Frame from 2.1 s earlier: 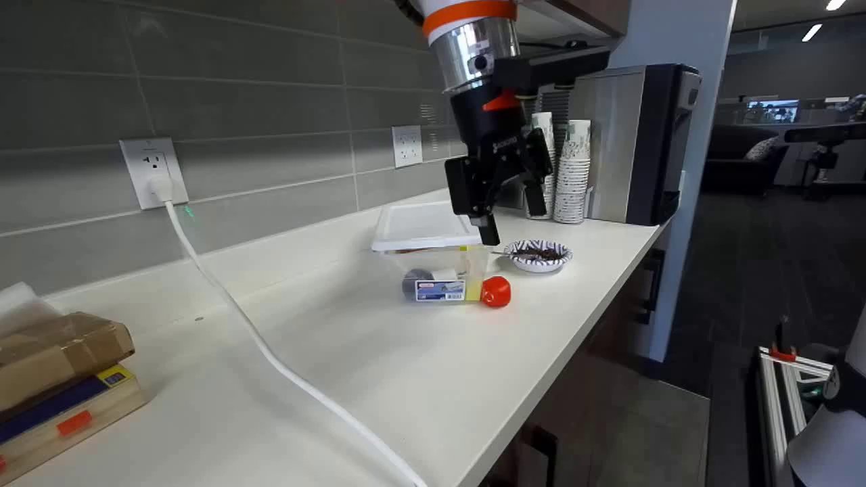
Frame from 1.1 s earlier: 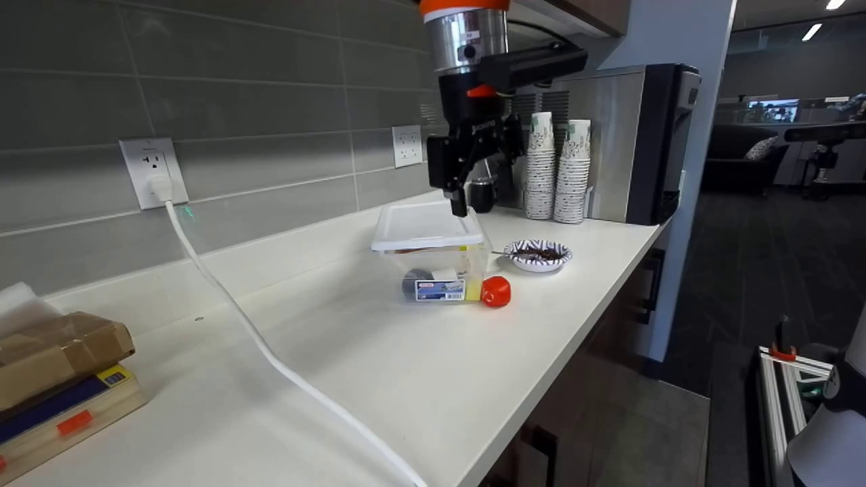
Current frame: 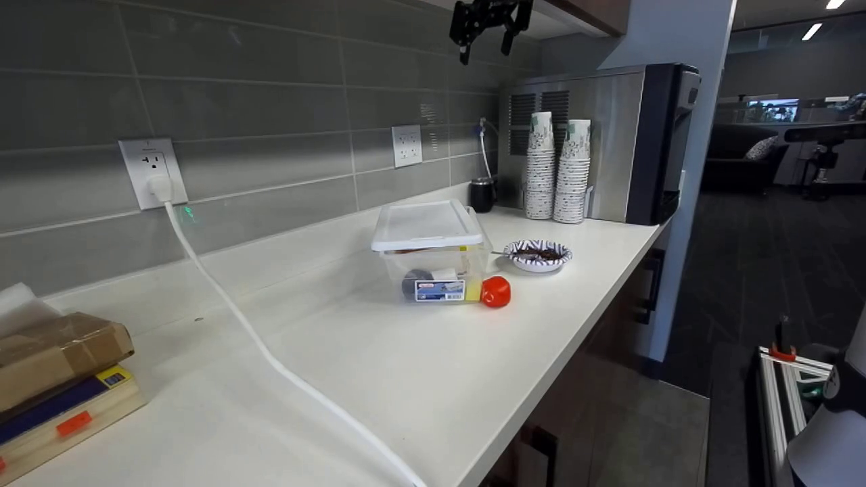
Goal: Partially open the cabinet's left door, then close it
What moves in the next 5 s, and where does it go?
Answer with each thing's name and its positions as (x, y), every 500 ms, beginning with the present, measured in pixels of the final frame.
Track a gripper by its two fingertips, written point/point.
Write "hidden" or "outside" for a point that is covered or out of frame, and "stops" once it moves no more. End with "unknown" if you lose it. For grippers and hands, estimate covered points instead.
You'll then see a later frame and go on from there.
gripper: (503, 53)/(466, 63) outside/(489, 11) outside/(498, 6) outside/(508, 10) outside/(552, 4) outside outside outside outside outside outside

